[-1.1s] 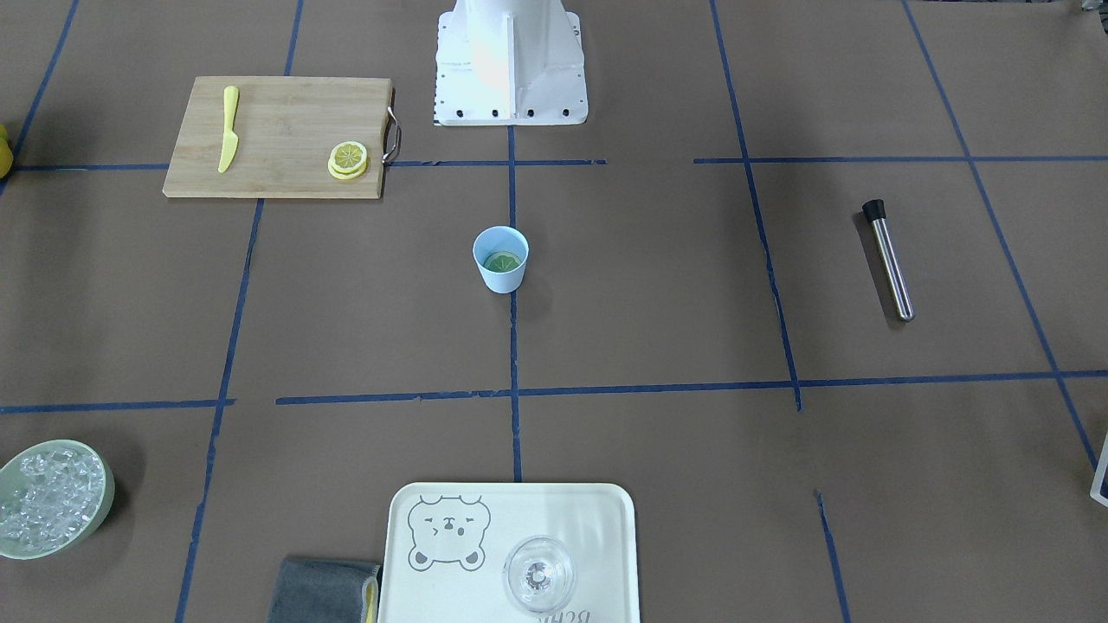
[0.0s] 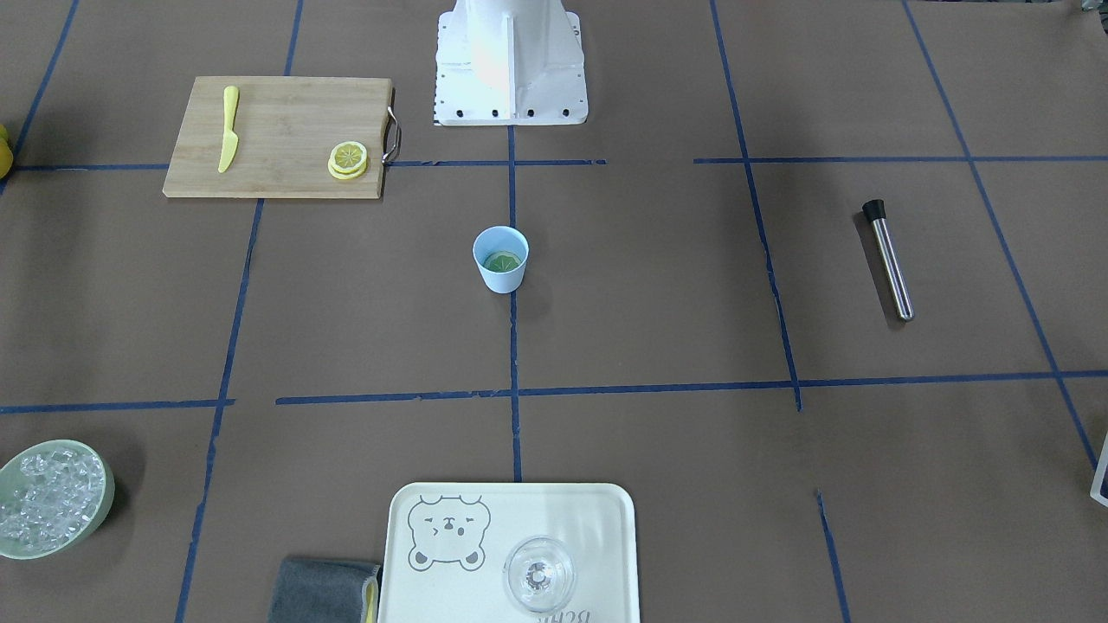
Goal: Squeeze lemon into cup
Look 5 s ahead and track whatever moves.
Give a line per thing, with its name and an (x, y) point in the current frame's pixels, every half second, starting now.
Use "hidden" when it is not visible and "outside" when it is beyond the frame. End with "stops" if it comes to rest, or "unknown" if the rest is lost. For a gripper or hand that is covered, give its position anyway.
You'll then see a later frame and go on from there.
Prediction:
light blue cup: (500, 260) (500, 260) (500, 260) (500, 260) (500, 260) (500, 260) (500, 260) (462, 282) (389, 325) (231, 541) (247, 541)
lemon slice: (502, 265) (502, 265) (502, 265) (502, 265) (502, 265) (502, 265) (502, 265) (467, 287) (399, 329) hidden hidden

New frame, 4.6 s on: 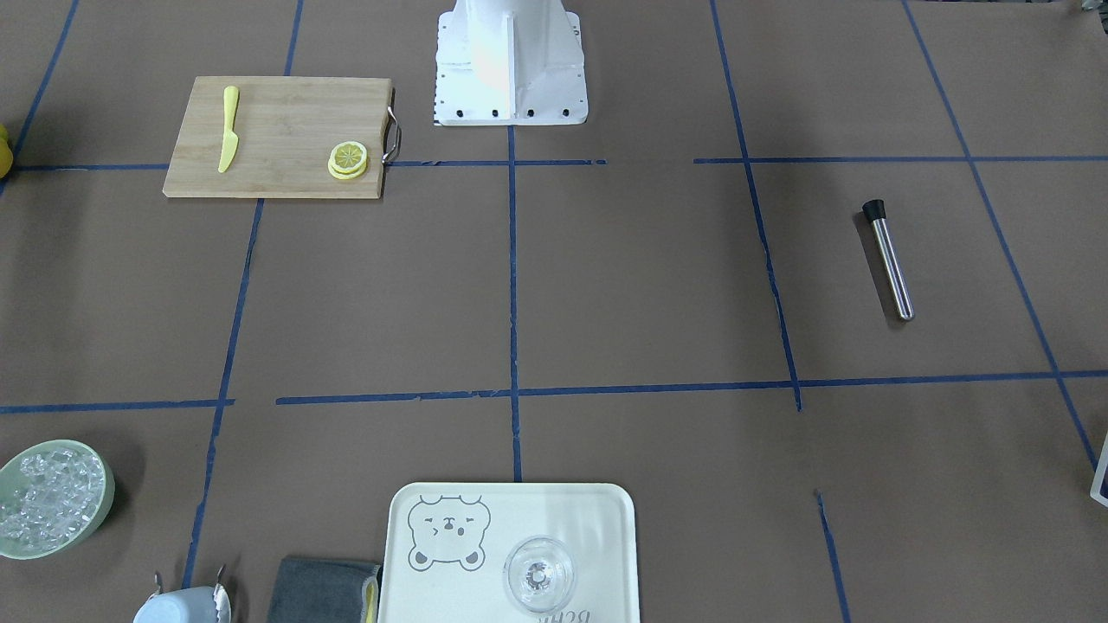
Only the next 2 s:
light blue cup: (180, 614) (275, 511) (361, 417) (424, 345) (488, 272)

